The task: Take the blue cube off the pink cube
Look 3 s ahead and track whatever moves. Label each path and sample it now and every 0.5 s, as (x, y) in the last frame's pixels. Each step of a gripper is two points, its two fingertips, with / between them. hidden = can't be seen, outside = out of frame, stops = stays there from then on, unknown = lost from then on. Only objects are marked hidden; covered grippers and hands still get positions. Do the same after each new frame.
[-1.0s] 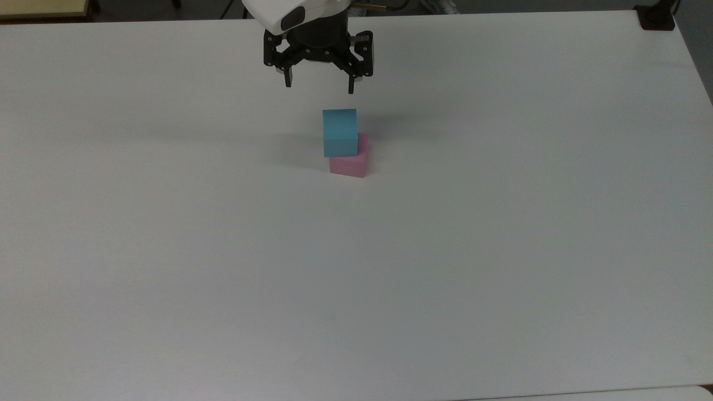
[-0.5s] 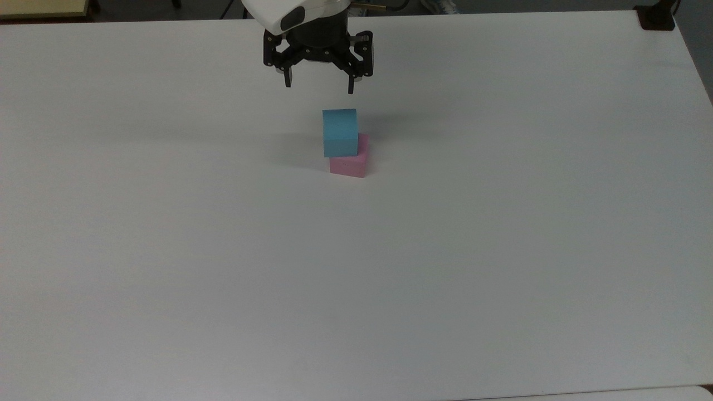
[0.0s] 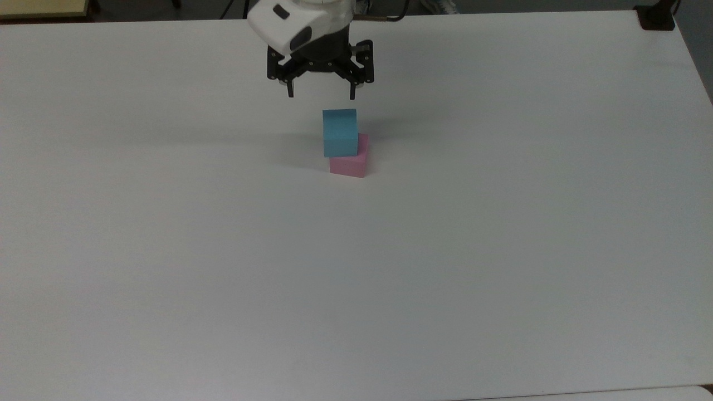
blue cube: (340, 133) (340, 133) (340, 133) (341, 134) (323, 164) (326, 223) (324, 243)
gripper: (293, 94)/(348, 96) (313, 114)/(363, 113) (312, 126)/(362, 125) (324, 129)/(352, 128) (303, 145)/(333, 145) (315, 222)/(345, 223) (303, 218)/(357, 221)

